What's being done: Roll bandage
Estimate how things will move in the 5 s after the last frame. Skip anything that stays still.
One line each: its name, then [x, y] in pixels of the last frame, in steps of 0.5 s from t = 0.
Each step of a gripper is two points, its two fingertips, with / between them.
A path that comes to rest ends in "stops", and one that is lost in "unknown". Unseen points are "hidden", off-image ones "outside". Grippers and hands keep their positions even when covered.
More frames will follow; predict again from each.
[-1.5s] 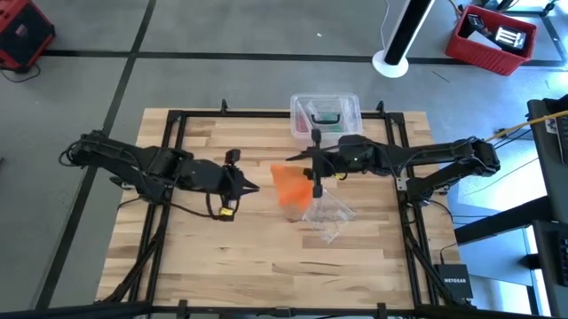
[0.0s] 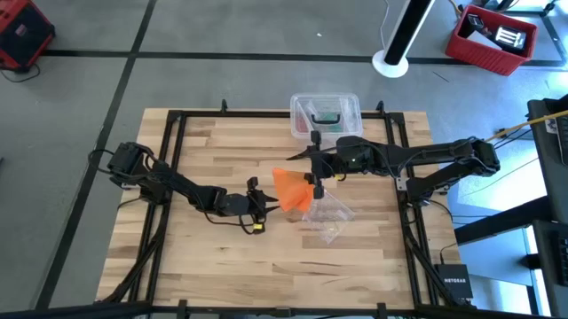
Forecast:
orange bandage: [293, 189] [293, 188] [295, 187] [293, 188] [282, 196] [270, 204] [267, 215] [269, 204] [271, 196] [270, 187] [272, 182]
robot's left gripper: [278, 201]/[279, 206] [284, 205]/[285, 210] [288, 195]/[289, 200] [284, 201]/[284, 201] [249, 193]/[249, 193] [231, 219]/[231, 219] [235, 203]/[235, 203] [238, 177]/[238, 177] [240, 172]/[240, 172] [236, 153]/[236, 153] [243, 142]/[243, 142]
robot's right gripper: [288, 172]/[287, 160] [287, 172]/[287, 160] [288, 172]/[287, 160] [292, 167]/[293, 155] [309, 183]/[306, 166] [296, 170]/[299, 152] [309, 191]/[307, 174] [289, 195]/[288, 177] [276, 192]/[278, 177] [279, 210]/[279, 210] [281, 227]/[281, 226]

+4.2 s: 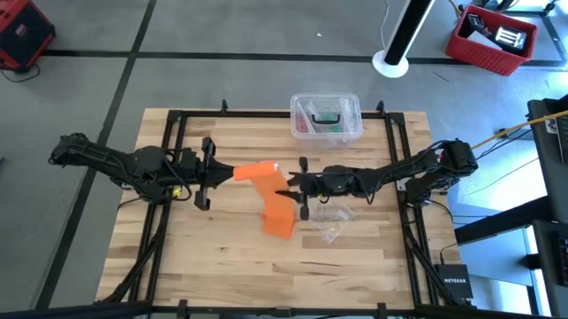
orange bandage: [271, 196] [269, 182] [274, 183] [276, 219] [272, 200] [273, 206] [272, 206] [271, 222] [272, 220] [273, 218] [275, 217]
robot's left gripper: [239, 171]/[239, 171] [234, 138]/[234, 138] [254, 154]/[254, 154] [266, 188]/[266, 188] [265, 211]/[265, 211] [262, 212]/[262, 212] [261, 206]/[261, 206] [262, 205]/[262, 205] [263, 203]/[263, 203] [267, 197]/[267, 197] [268, 197]/[268, 197]
robot's right gripper: [276, 192]/[276, 187] [282, 219]/[282, 219] [280, 223]/[280, 222] [274, 194]/[274, 193] [270, 155]/[270, 154] [273, 174]/[277, 160] [277, 180]/[283, 161] [304, 200]/[307, 180] [296, 226]/[297, 206] [280, 218]/[283, 201] [281, 216]/[282, 206]

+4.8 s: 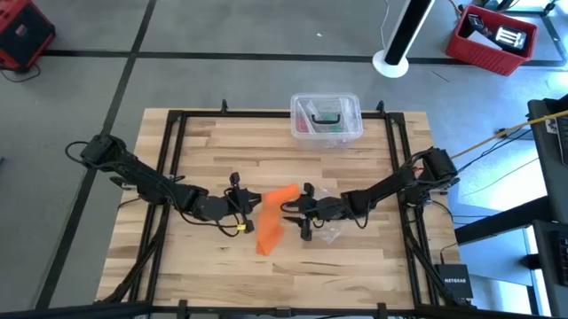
orange bandage: [273, 217] [279, 217] [284, 216] [287, 205] [290, 191] [292, 195] [293, 206] [294, 203] [293, 198] [290, 196] [286, 196]
robot's left gripper: [268, 197]/[268, 197] [268, 197]/[268, 197] [267, 198]/[267, 198] [265, 208]/[265, 208] [268, 229]/[268, 229] [271, 221]/[271, 221] [273, 227]/[273, 227] [271, 196]/[271, 196] [268, 185]/[268, 185] [267, 208]/[267, 208] [275, 217]/[275, 217]
robot's right gripper: [283, 217]/[285, 206] [277, 222]/[277, 214] [289, 222]/[289, 222] [281, 171]/[281, 171] [285, 140]/[288, 135] [306, 161]/[311, 144] [322, 180]/[326, 164] [325, 190]/[323, 168] [302, 192]/[300, 173] [291, 169]/[291, 168] [273, 170]/[273, 169]

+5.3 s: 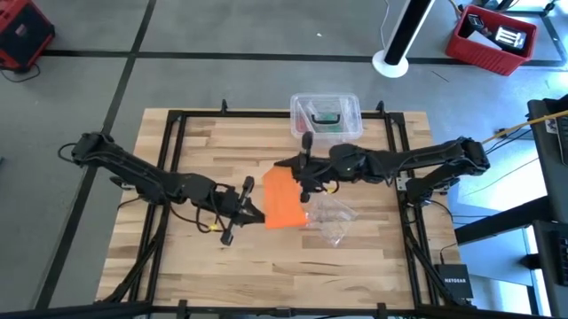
orange bandage: [284, 198] [285, 199] [286, 198] [288, 197] [285, 192] [283, 188] [282, 191] [282, 208] [283, 208] [284, 213] [285, 217]
robot's left gripper: [269, 221]/[269, 221] [260, 200]/[260, 200] [256, 182]/[256, 182] [259, 176]/[259, 176] [259, 174]/[259, 174] [256, 157]/[256, 157] [260, 158]/[260, 158] [270, 186]/[270, 186] [274, 204]/[274, 204] [276, 215]/[276, 215] [276, 215]/[276, 215]
robot's right gripper: [275, 164]/[275, 163] [282, 172]/[283, 158] [311, 176]/[311, 153] [299, 189]/[298, 170] [285, 196]/[283, 179] [287, 211]/[287, 210] [284, 221]/[284, 220] [279, 194]/[279, 194] [268, 169]/[269, 167] [270, 192]/[273, 179] [276, 202]/[280, 186]

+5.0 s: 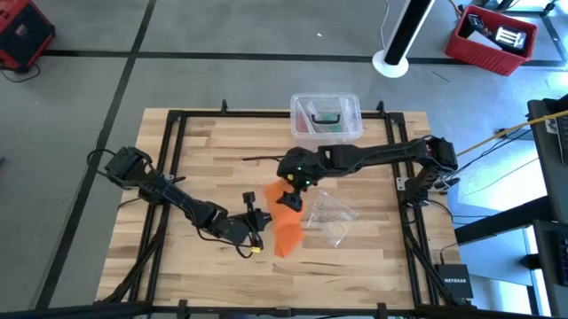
orange bandage: [285, 217] [286, 215] [288, 227] [291, 224] [294, 221] [296, 220] [297, 214] [295, 205] [294, 195] [296, 202] [298, 206]
robot's left gripper: [276, 215]/[276, 215] [276, 213]/[276, 213] [277, 213]/[277, 213] [281, 206]/[281, 206] [281, 204]/[281, 204] [281, 204]/[281, 204] [278, 212]/[278, 212] [279, 225]/[279, 225] [281, 231]/[281, 231] [282, 231]/[282, 231] [281, 212]/[281, 212]
robot's right gripper: [276, 202]/[280, 186] [290, 200]/[293, 184] [308, 204]/[308, 185] [318, 224]/[319, 204] [301, 231]/[303, 215] [301, 235]/[301, 234] [291, 185]/[291, 184] [276, 158]/[278, 152] [281, 170]/[284, 150] [305, 183]/[309, 164] [333, 192]/[332, 170]

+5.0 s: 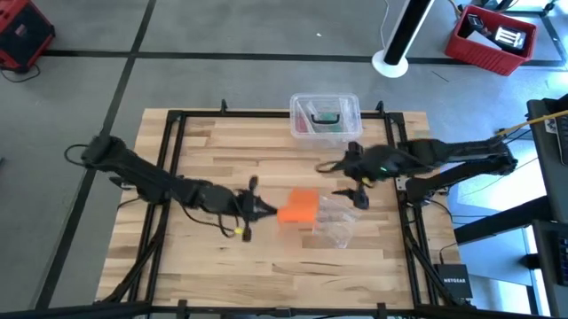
orange bandage: [298, 206] [294, 213] [290, 215] [288, 213] [291, 204] [290, 194] [290, 202] [290, 205] stops
robot's left gripper: [281, 212]/[281, 212] [274, 190]/[274, 190] [272, 199]/[272, 199] [267, 205]/[267, 205] [273, 175]/[273, 175] [270, 159]/[270, 159] [276, 175]/[276, 175] [282, 204]/[282, 204] [282, 210]/[282, 210] [279, 203]/[279, 203] [279, 205]/[279, 205]
robot's right gripper: [333, 192]/[332, 170] [313, 207]/[311, 184] [299, 199]/[299, 198] [294, 190]/[294, 190] [297, 204]/[297, 204] [293, 212]/[293, 211] [288, 189]/[288, 188] [281, 181]/[283, 176] [283, 196]/[288, 182] [284, 194]/[291, 180] [288, 191]/[295, 178]

